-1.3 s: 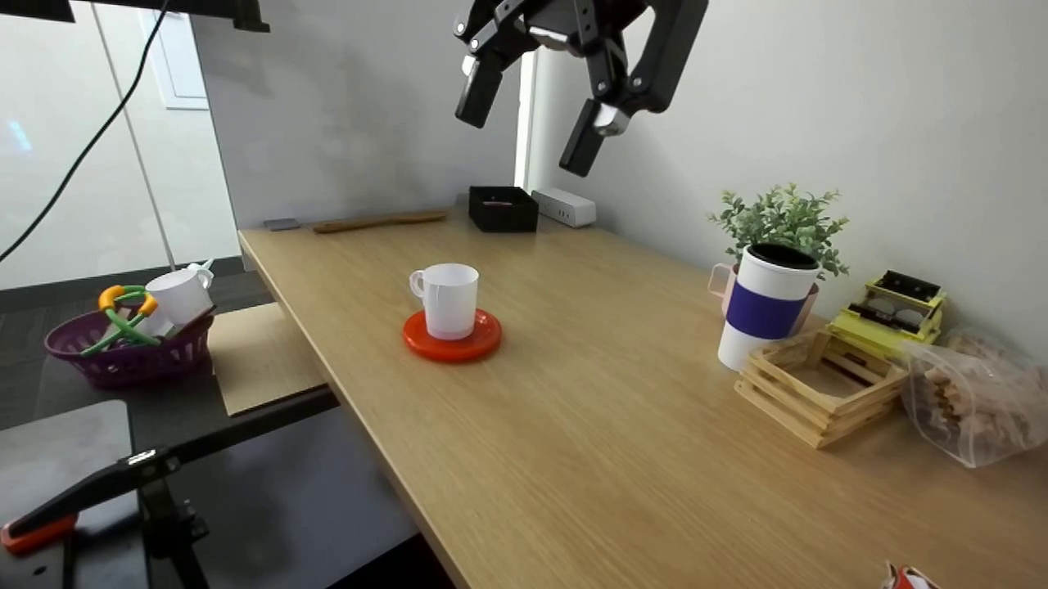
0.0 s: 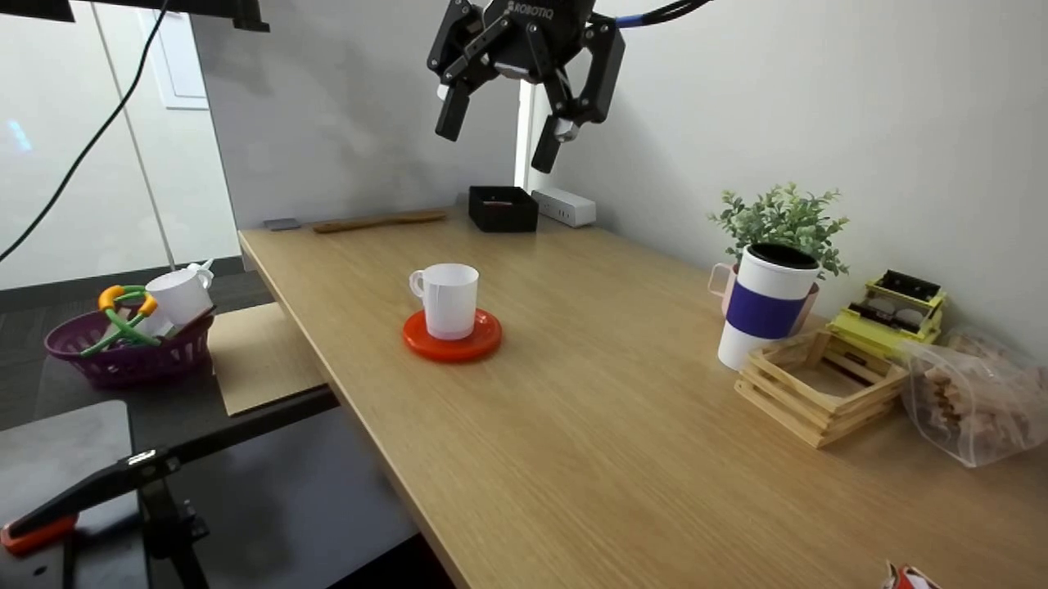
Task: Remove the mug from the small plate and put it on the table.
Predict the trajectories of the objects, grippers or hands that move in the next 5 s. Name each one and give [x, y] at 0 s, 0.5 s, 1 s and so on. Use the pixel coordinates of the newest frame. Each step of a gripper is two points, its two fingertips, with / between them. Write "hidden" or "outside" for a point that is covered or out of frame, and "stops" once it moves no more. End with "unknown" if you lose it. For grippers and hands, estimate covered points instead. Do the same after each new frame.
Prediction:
white mug: [447, 301] [447, 301] [447, 301] [447, 301] [447, 301] [447, 301] [447, 301] [447, 301] [450, 300] [460, 297] [465, 286]
gripper: [541, 170]/[452, 141] [520, 184]/[454, 150] [515, 217]/[455, 183] [518, 220]/[459, 186] [509, 237]/[453, 203] [503, 261]/[449, 227] [502, 283]/[448, 250] [502, 292]/[447, 260] [522, 301]/[465, 274] [524, 311]/[479, 291] [498, 309]/[482, 302]

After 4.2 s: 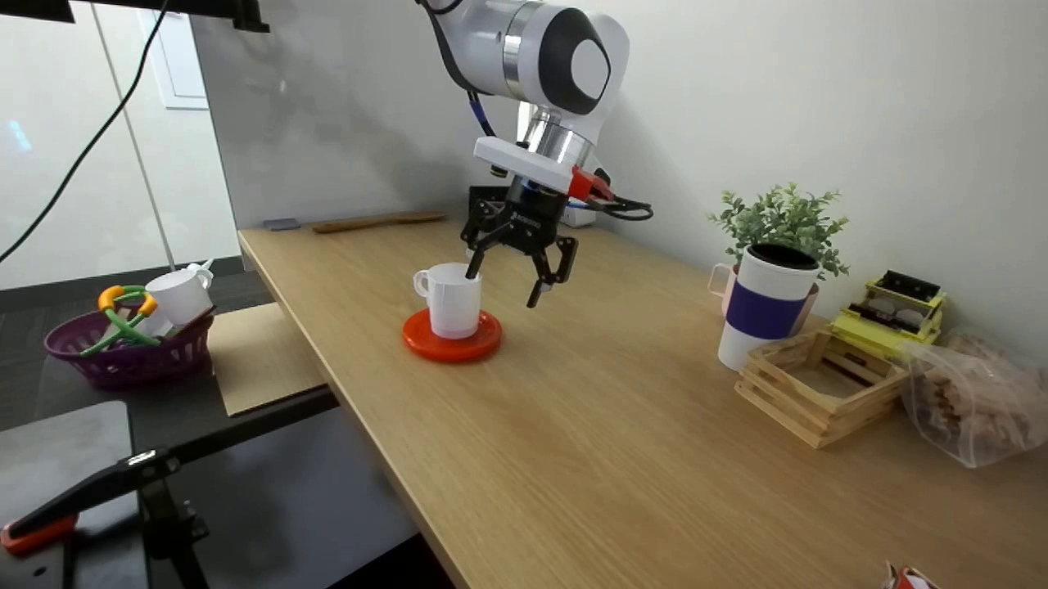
white mug: [452, 299] [466, 295] [463, 280] [417, 271] [387, 265] [398, 246] [426, 242] [480, 261] [517, 276] [530, 280] [538, 281]
small red plate: [452, 334] [452, 334] [462, 319] [442, 306] stops
gripper: [529, 305]/[473, 280] [514, 312]/[480, 297] [483, 304]/[479, 302] [436, 293]/[435, 293] [412, 284]/[411, 284] [405, 262]/[404, 262] [473, 255]/[472, 255] [537, 284]/[536, 284] [536, 300]/[535, 300] [549, 304]/[548, 304] [559, 301]/[558, 301]

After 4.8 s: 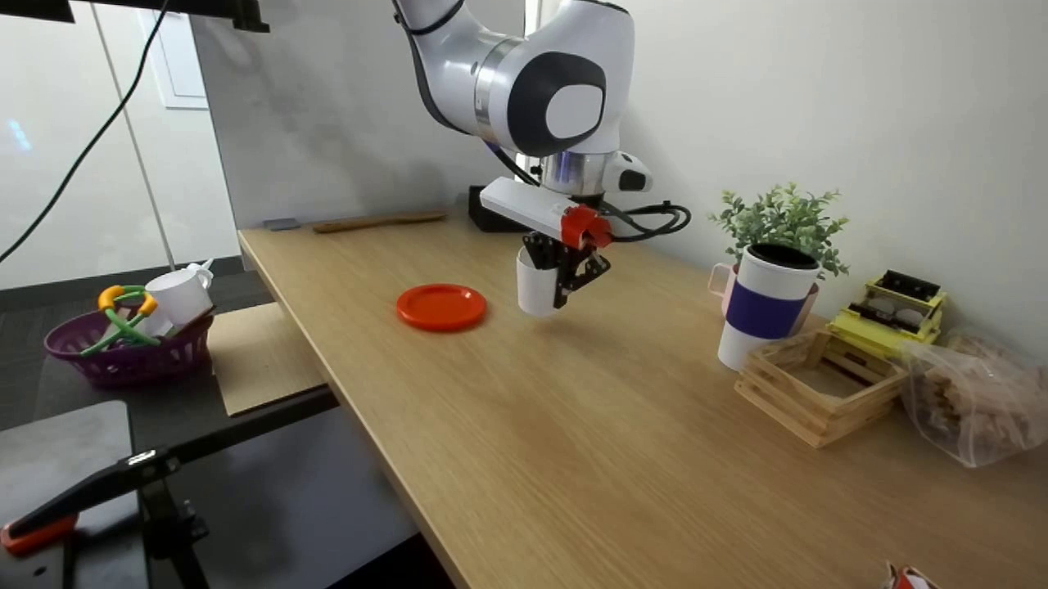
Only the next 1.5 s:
gripper: [558, 303]/[557, 303] [566, 302]/[550, 294] [568, 290]/[526, 273] [570, 237]/[521, 233]

